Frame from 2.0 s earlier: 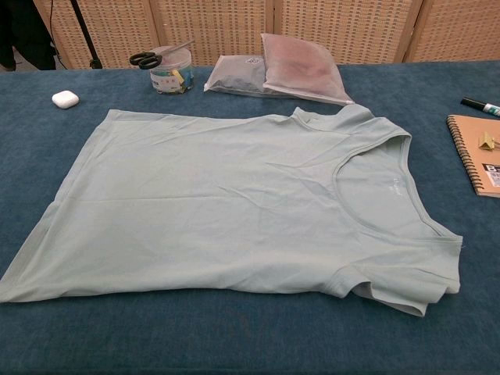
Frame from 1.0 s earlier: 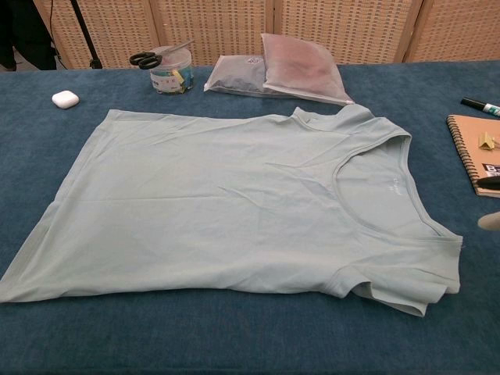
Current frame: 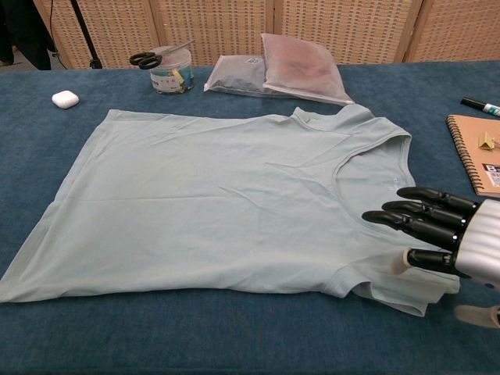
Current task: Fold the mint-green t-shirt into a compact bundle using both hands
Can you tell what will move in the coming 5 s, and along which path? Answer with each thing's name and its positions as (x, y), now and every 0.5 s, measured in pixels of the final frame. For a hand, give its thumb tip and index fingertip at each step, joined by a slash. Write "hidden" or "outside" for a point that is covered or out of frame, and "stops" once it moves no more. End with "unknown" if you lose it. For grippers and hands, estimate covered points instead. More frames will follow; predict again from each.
mint-green t-shirt: (234, 205) (234, 205) (234, 205) (234, 205) (234, 205) (234, 205) (234, 205) (234, 205) (234, 205) (233, 211) (233, 234)
left robot hand: outside outside outside outside (0, 289)/(2, 237) (0, 303)/(16, 259) (1, 304)/(23, 263) (4, 299)/(20, 274) (5, 292)/(10, 283) (0, 291)/(0, 283) (0, 316)/(0, 309)
right robot hand: (455, 312)/(395, 271) (428, 296)/(397, 285) (419, 291)/(398, 285) (423, 279)/(406, 275) (427, 273)/(409, 271) (428, 268)/(410, 267) (428, 266)/(410, 266) (428, 267)/(411, 267) (428, 267)/(412, 269) (433, 283)/(418, 292) (454, 330)/(438, 348)

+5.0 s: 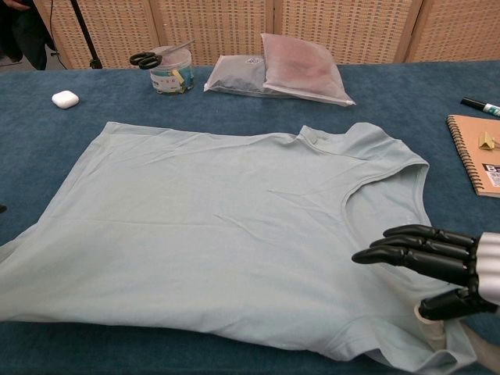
mint-green t-shirt: (233, 234) (234, 263) (237, 277) (240, 270) (246, 234) (251, 213) (255, 207) (257, 202) stops
left robot hand: (0, 316)/(0, 309) outside outside outside (8, 201)/(10, 194) (48, 155)/(55, 149) (80, 150)/(85, 145) (94, 151)/(100, 145) (103, 151)/(111, 138) (101, 137)/(119, 101) (87, 122)/(105, 83)
right robot hand: (454, 330)/(438, 348) (492, 373)/(473, 373) (498, 373)/(496, 373) (498, 367)/(488, 373) (447, 203)/(432, 212) (405, 138)/(394, 145) (391, 133)/(381, 140) (390, 129)/(382, 137) (393, 129)/(384, 135) (396, 142)/(379, 125) (411, 157)/(382, 99)

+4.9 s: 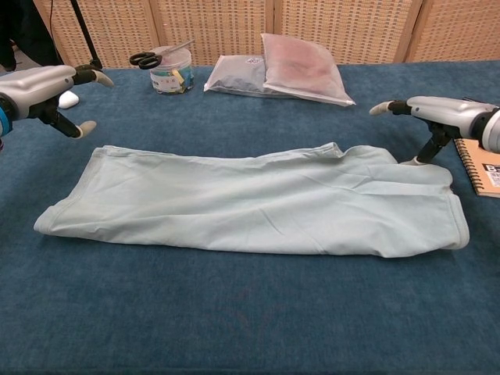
mint-green t-shirt: (258, 202) (258, 202) (258, 202) (258, 202) (258, 202) (258, 202) (258, 202) (250, 200) (185, 183) (82, 164) (72, 163)
left robot hand: (95, 123)/(112, 85) (67, 120)/(88, 77) (63, 133)/(85, 91) (83, 149)/(105, 114) (99, 154)/(117, 129) (106, 158)/(120, 141) (110, 159)/(117, 148) (101, 155)/(105, 146) (55, 139)/(59, 130) outside outside
right robot hand: (401, 164)/(371, 112) (440, 136)/(414, 61) outside outside outside outside outside outside outside outside outside

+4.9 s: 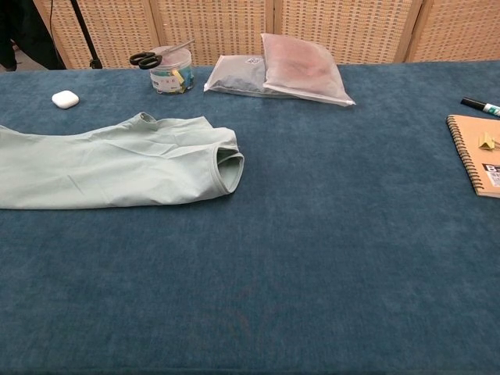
mint-green t-shirt: (69, 163) (90, 160) (115, 157) (141, 158) (149, 159) (152, 160) stops
left robot hand: outside outside (80, 73)/(88, 63) (149, 78)/(156, 67) (194, 90)/(201, 80) (216, 111)/(228, 86) (217, 124)/(242, 66) (140, 130)/(167, 83) (111, 145)/(130, 114) (117, 150)/(132, 125) (128, 155)/(140, 132)

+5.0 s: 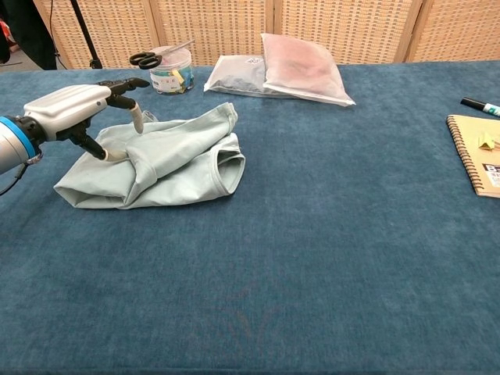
left robot hand: (128, 155)/(140, 132) (130, 156)/(141, 134) (132, 151)/(144, 132) (131, 144)/(143, 128) (137, 123)/(147, 109) (165, 105)/(176, 95) (205, 129)/(219, 124) (227, 148)/(242, 146) (235, 167)/(274, 141) (230, 155)/(277, 95) (214, 138)/(252, 69)

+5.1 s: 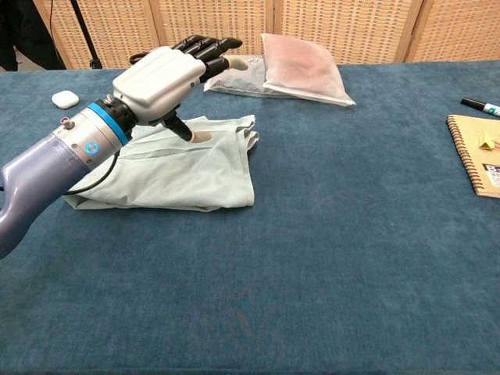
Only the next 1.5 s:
left robot hand: (210, 136)/(247, 68) (219, 153)/(257, 92) (222, 163)/(263, 109) (211, 139)/(245, 70)

